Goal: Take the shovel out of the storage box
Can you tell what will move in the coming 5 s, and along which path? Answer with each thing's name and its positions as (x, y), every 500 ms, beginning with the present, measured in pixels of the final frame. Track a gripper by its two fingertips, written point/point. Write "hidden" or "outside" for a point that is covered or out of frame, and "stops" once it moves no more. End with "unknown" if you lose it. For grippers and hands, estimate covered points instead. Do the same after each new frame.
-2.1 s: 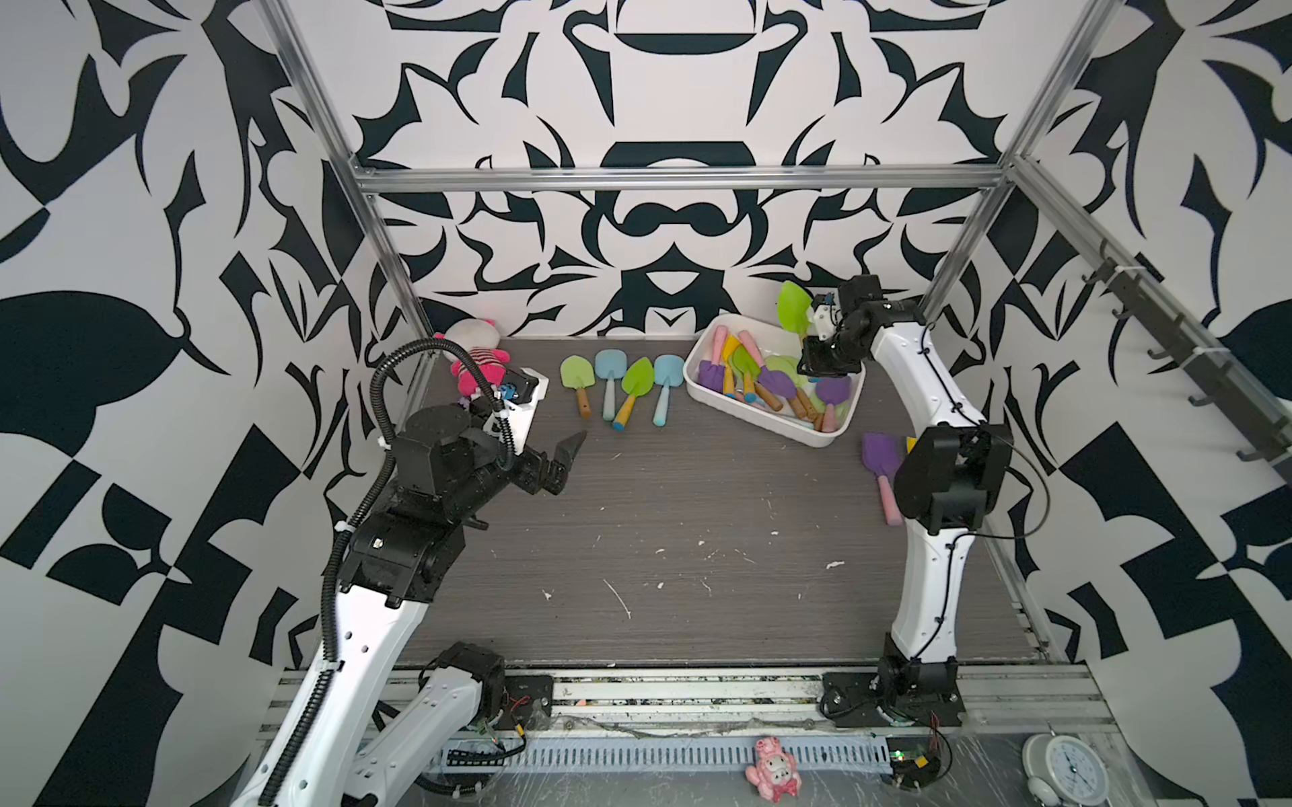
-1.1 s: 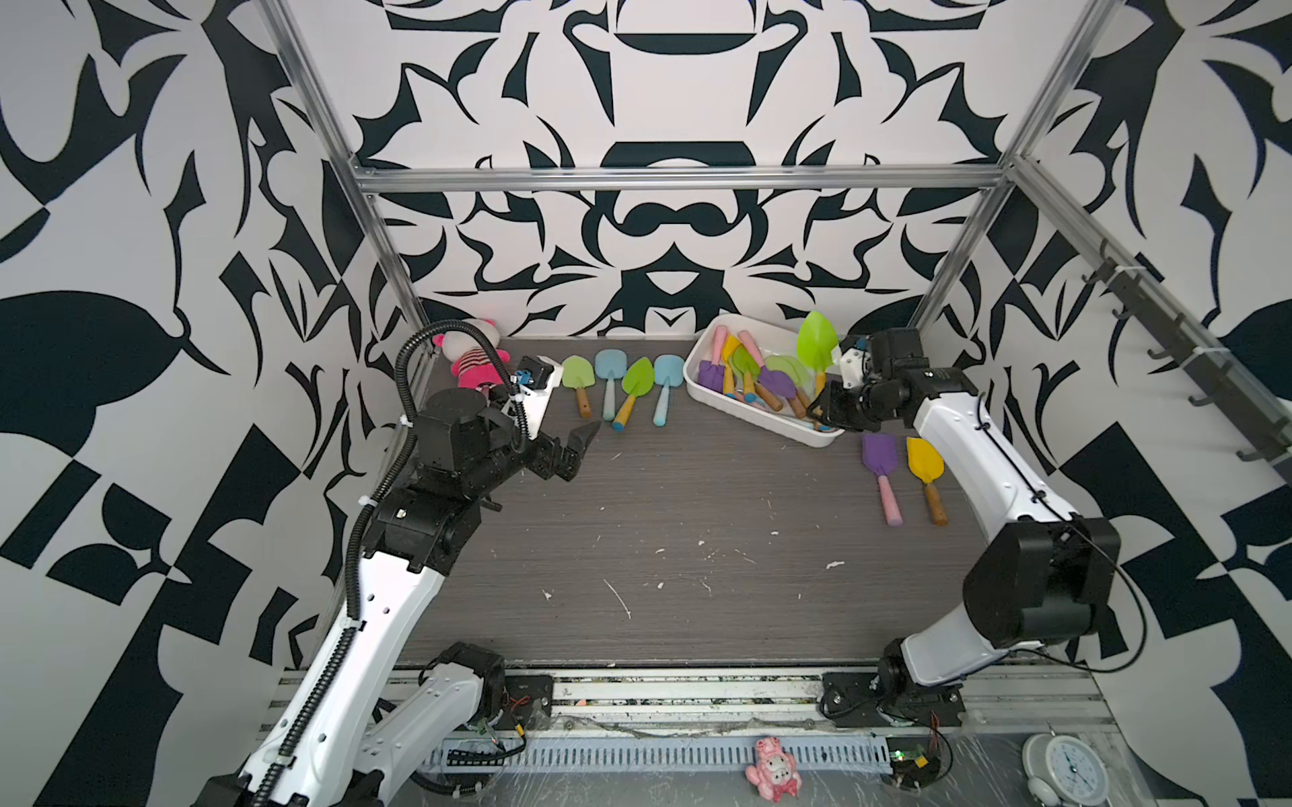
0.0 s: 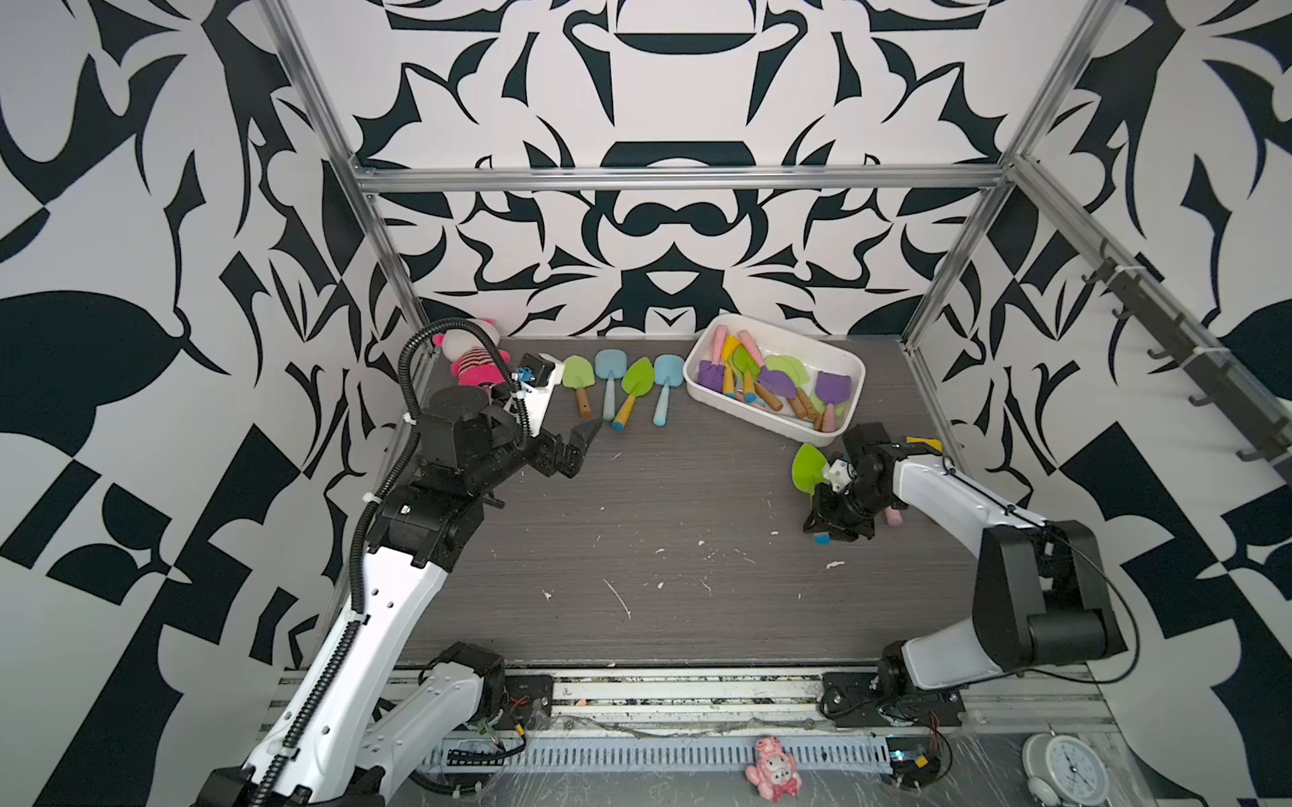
robot's right gripper: (805, 528)/(816, 532) (811, 531)/(822, 534) (816, 528)/(826, 531) (821, 529)/(831, 533) (828, 525)/(845, 529) (823, 508)/(847, 515) (836, 400)/(864, 407) (827, 391)/(848, 397) (824, 397)/(839, 401) stops

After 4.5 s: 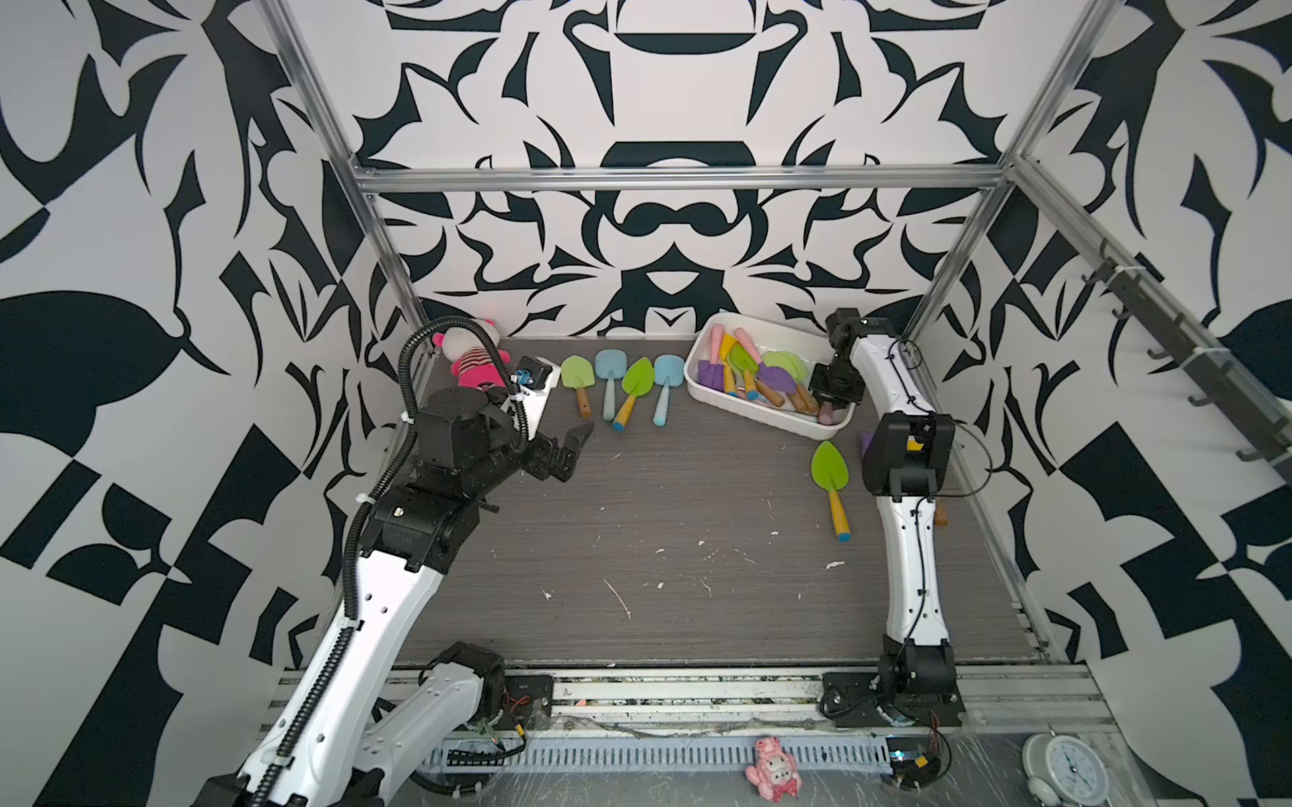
purple square shovel with pink handle: (828, 391) (834, 380) (840, 369) (821, 407) (802, 445) (783, 482) stops
robot's right gripper: (822, 405)/(830, 408) (825, 400)/(833, 403) (832, 377)/(840, 380) (794, 394)/(803, 397) (773, 466)/(783, 468) (777, 496)/(787, 497) (779, 496)/(788, 497) (779, 502)/(788, 503) (775, 502)/(797, 504) (771, 442)/(799, 447) (798, 401)/(822, 408)

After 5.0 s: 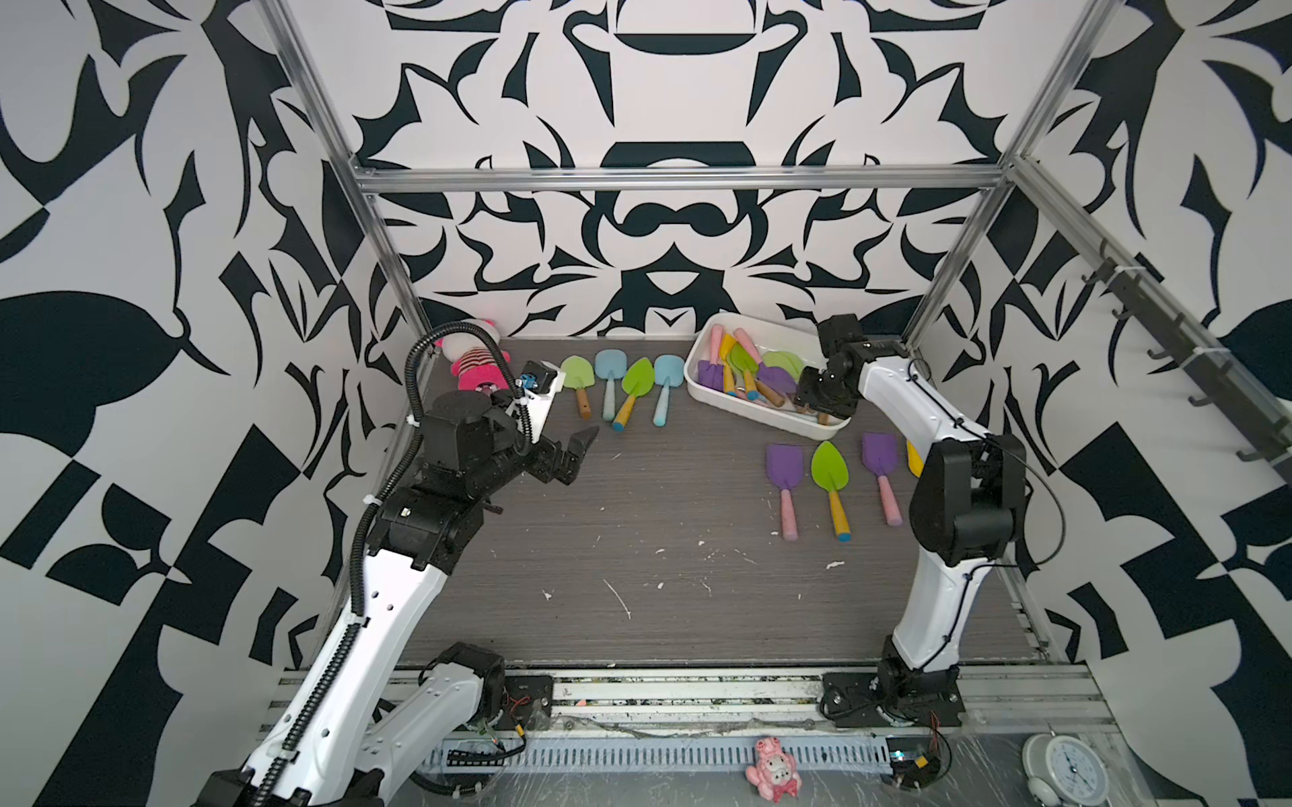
light green shovel with wooden handle: (797, 381) (797, 381) (797, 381) (798, 381) (801, 380) (805, 382) (805, 383) (803, 383) (816, 379) (822, 385) (804, 435)
robot's right gripper: (798, 401)/(822, 408) (805, 382)/(823, 386) (800, 389)/(815, 392) (799, 397)/(810, 400) (800, 400)/(808, 401) (805, 395)/(813, 396) (803, 400)/(811, 401) (802, 405)/(810, 406) (810, 398)/(819, 398) (823, 404)/(832, 405) (796, 458)/(806, 460)

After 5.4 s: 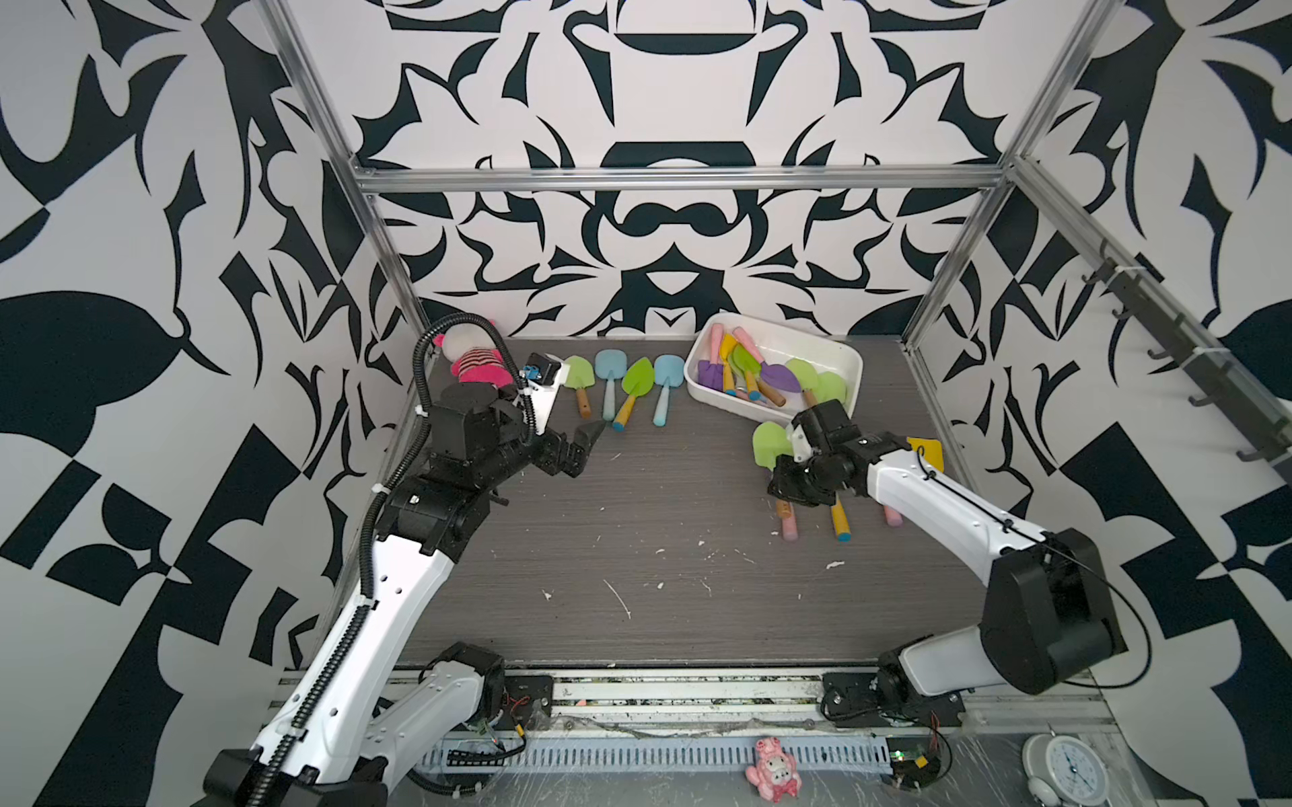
light green shovel with wooden handle: (777, 466) (747, 487) stops
light green shovel with wooden handle: (805, 385) (805, 385) (805, 385) (805, 385) (805, 385) (805, 385) (805, 385) (811, 385) (818, 381) (827, 372) (833, 403)
robot's right gripper: (770, 489)/(780, 491) (742, 511)/(751, 513) (738, 512)/(756, 516) (738, 455)/(770, 460) (788, 406)/(826, 413) (792, 384)/(822, 390) (797, 385)/(821, 387) (804, 405)/(816, 406) (811, 402)/(820, 402) (830, 385)/(840, 385) (827, 423)/(837, 425)

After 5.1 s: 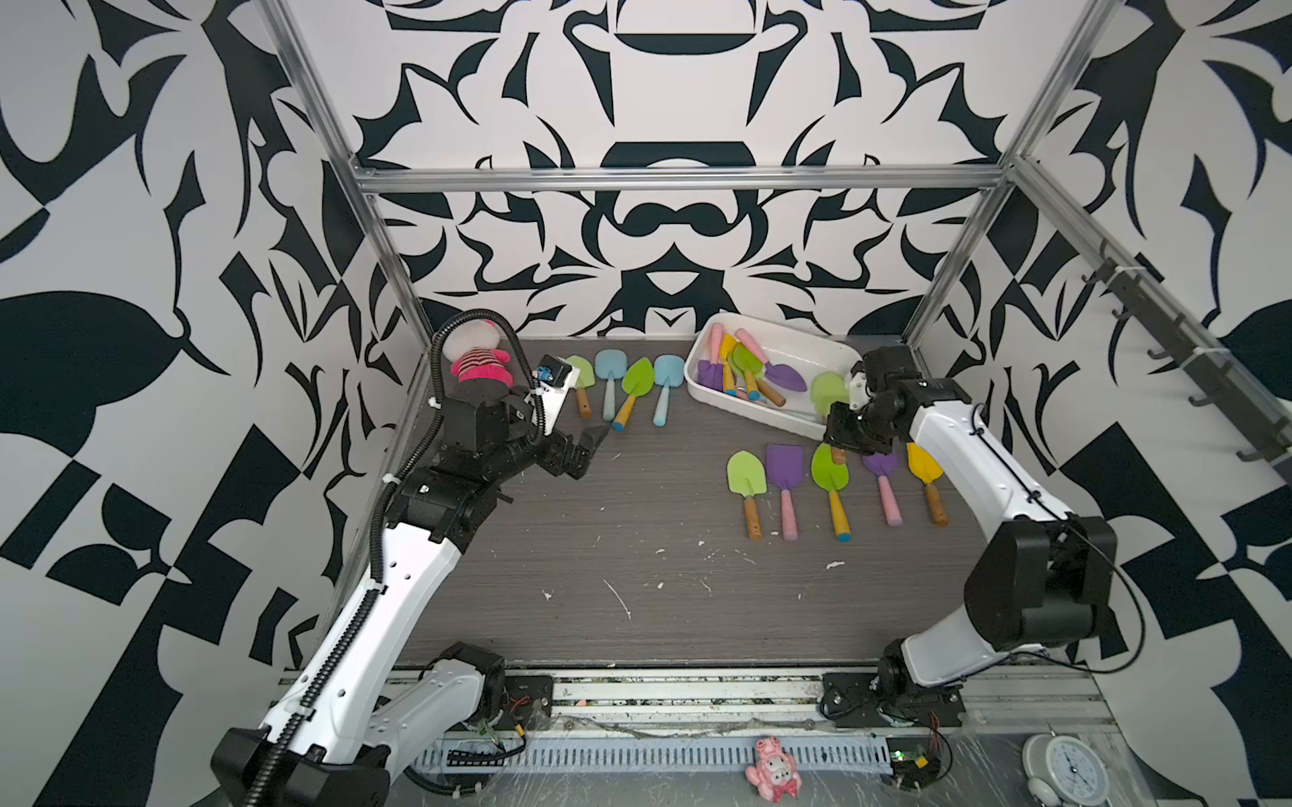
light green shovel with wooden handle: (834, 416) (815, 441) (763, 468) (725, 485) (708, 486) stops
robot's right gripper: (825, 437)/(835, 440) (810, 463)/(821, 467) (753, 491)/(762, 494) (719, 509)/(729, 511) (702, 508)/(712, 510) (696, 509)/(706, 510) (696, 511)/(706, 512) (695, 513)/(709, 516) (695, 508)/(717, 513) (700, 458)/(730, 464) (751, 390)/(782, 399)

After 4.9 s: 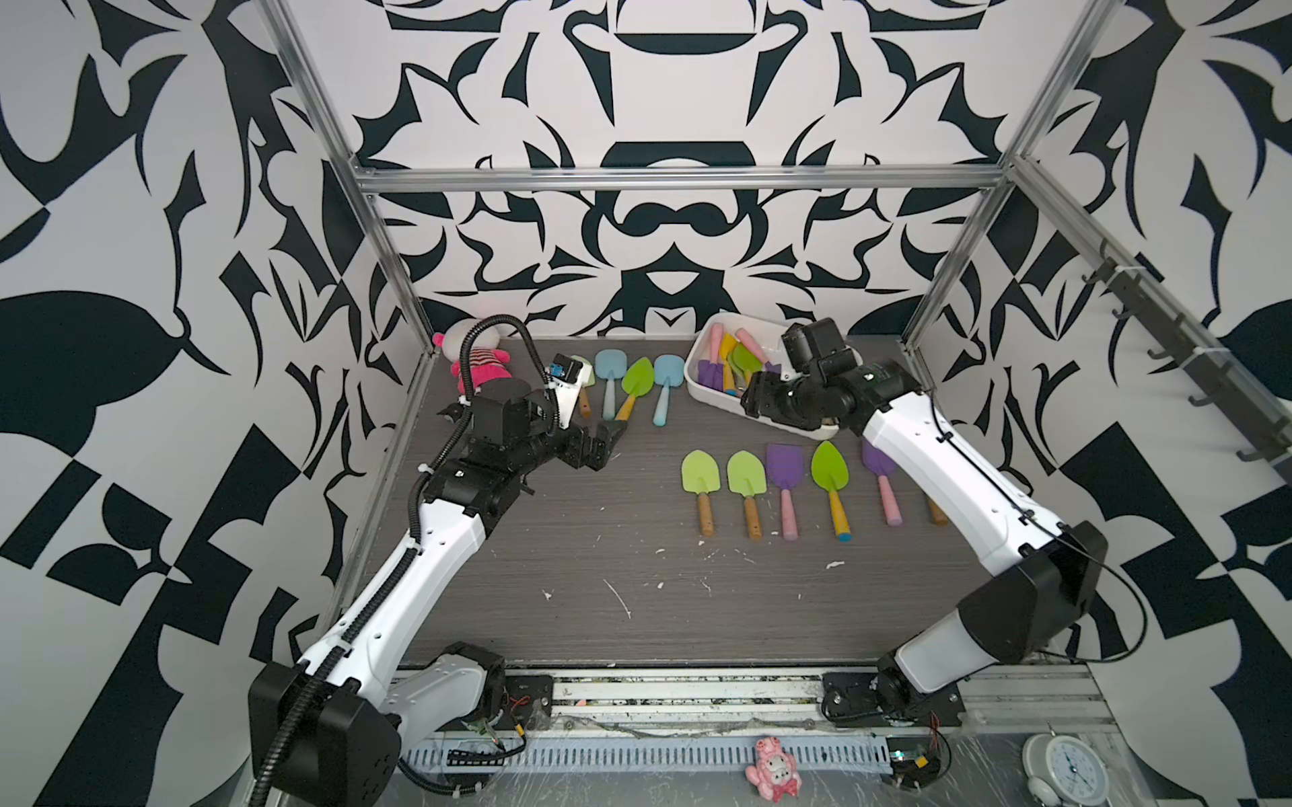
light green round shovel with wooden handle: hidden (828, 397) (828, 397) (828, 397) (828, 397) (824, 394) (820, 374) (827, 368) (828, 372) (801, 381) (761, 397)
robot's right gripper: (741, 401)/(774, 409) (768, 374)/(797, 381) (793, 381)/(818, 387) (807, 394)/(828, 397) (814, 413)/(833, 415) (816, 417)/(824, 419) (810, 399)/(819, 401) (822, 374)/(832, 376) (819, 394)/(829, 396) (789, 406)/(799, 409) (750, 420)/(759, 423)

